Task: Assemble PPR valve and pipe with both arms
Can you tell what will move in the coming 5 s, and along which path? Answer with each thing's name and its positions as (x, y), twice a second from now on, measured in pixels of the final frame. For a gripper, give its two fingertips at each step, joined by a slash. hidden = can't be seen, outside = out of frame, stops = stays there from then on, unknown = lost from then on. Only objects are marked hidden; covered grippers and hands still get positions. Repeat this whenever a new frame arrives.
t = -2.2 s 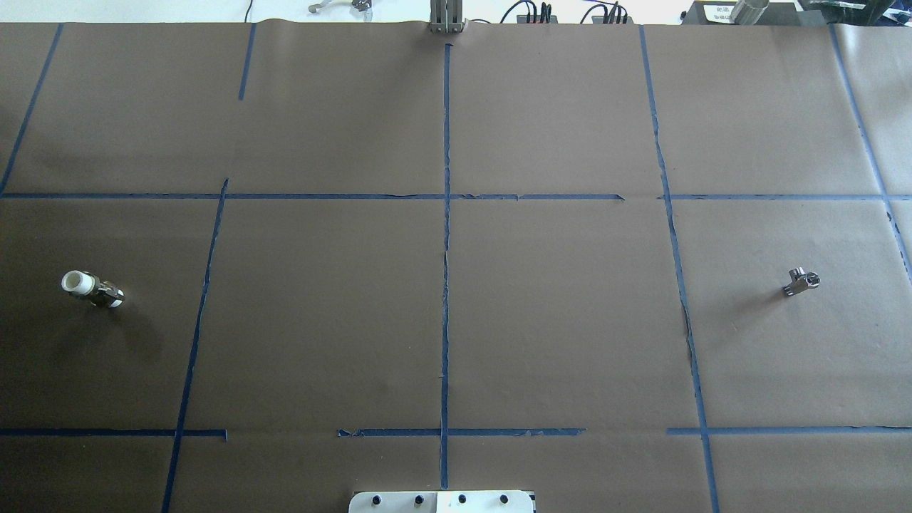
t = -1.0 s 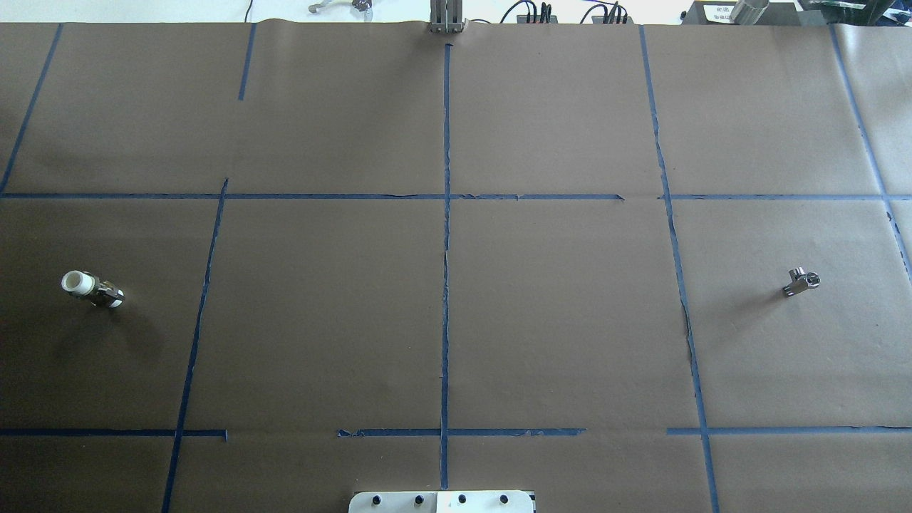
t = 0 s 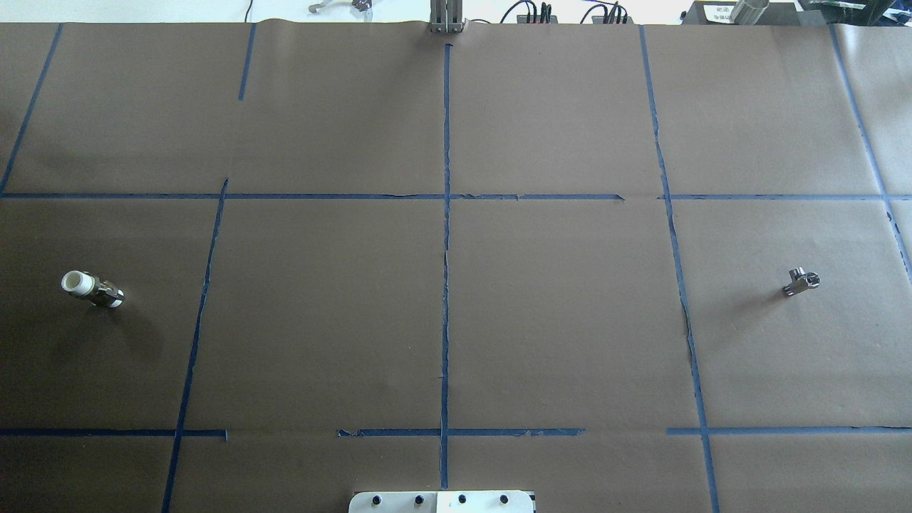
white and metal PPR valve: (93, 289) (93, 289) (93, 289) (93, 289) (93, 289) (93, 289) (93, 289) (98, 286) (136, 273) (262, 268) (394, 281)
robot's left gripper: outside outside outside/(13, 267) (11, 270)/(63, 282) (43, 276)/(94, 291) (54, 278)/(96, 290) (63, 280)/(93, 289) (72, 279)/(92, 285) (108, 259)/(128, 263) (268, 264)/(289, 265) (409, 271)/(431, 270)

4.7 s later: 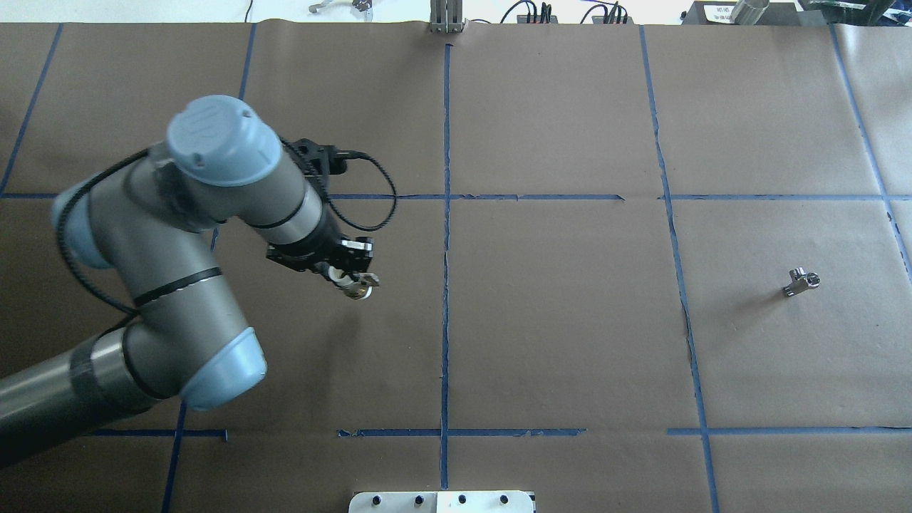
white and metal PPR valve: (351, 281) (424, 281) (449, 283) stops
robot's left gripper: (332, 272)/(354, 272) (430, 274)/(453, 273) (435, 279)/(457, 279) (433, 280)/(455, 280) (430, 279)/(457, 279) (421, 275)/(473, 275) (405, 276)/(459, 275) (380, 279)/(435, 278) (370, 278)/(425, 277) stops
robot's right gripper: outside outside outside outside outside outside (887, 278)/outside (803, 274)/(852, 267) (784, 279)/(835, 273) (786, 285)/(837, 280) (790, 288)/(821, 285)

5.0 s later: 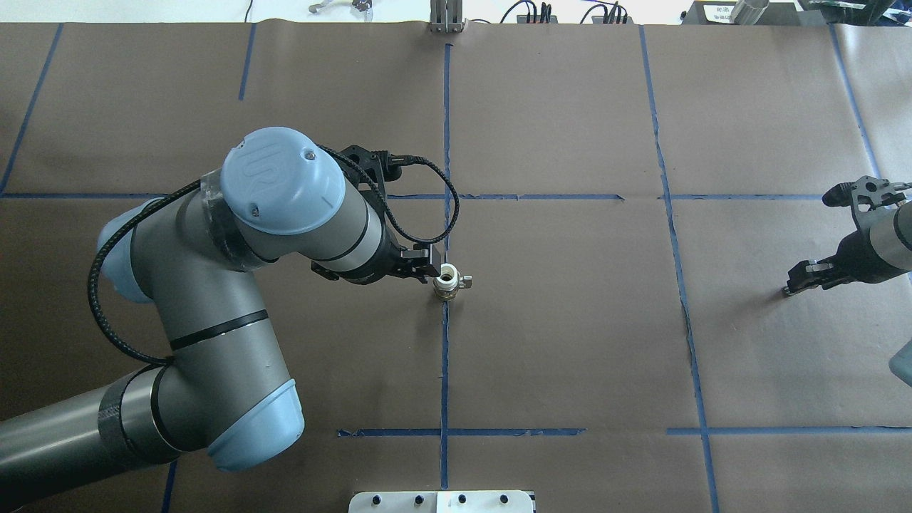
chrome tee pipe fitting: (801, 281) (746, 265) (692, 250) (550, 245) (467, 247) (448, 257) (447, 265) stops
robot's left gripper: (368, 277)/(423, 275) (366, 276)/(422, 274) (335, 284)/(392, 283) (297, 295)/(354, 294) (287, 299)/(344, 298) stops
robot's right gripper: (791, 288)/(819, 285) (786, 281)/(802, 279) (689, 255)/(705, 257) (533, 249)/(551, 255) (450, 240)/(467, 249) (435, 258)/(452, 266) (437, 264)/(454, 272) (440, 266)/(457, 274) (442, 268)/(458, 276) (438, 267)/(459, 277) (426, 259)/(466, 279)

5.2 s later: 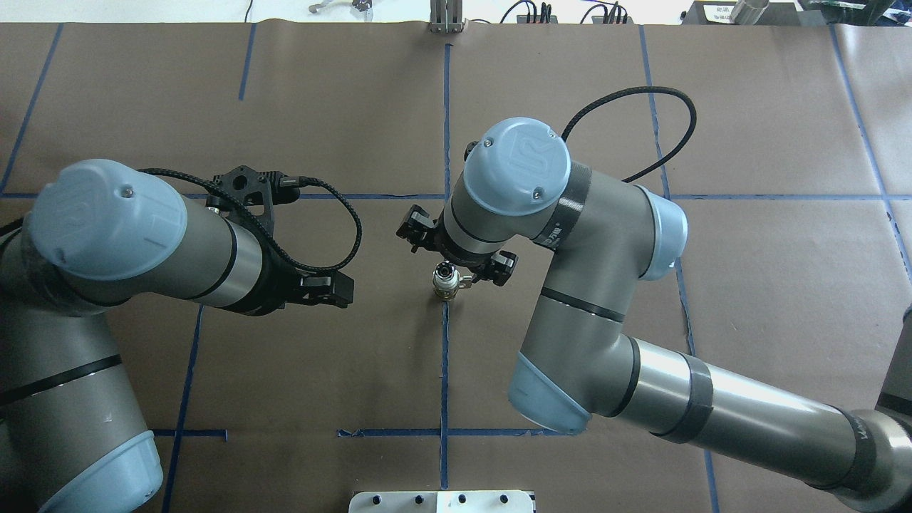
robot's left gripper: (286, 300)/(343, 299) (251, 308)/(308, 307) (171, 284)/(234, 290) (67, 205)/(130, 220) outside outside outside outside outside outside outside
robot's right gripper: (421, 249)/(473, 275) (503, 230)/(561, 260) (653, 229)/(714, 240) (809, 209)/(867, 206) outside outside outside outside outside outside outside

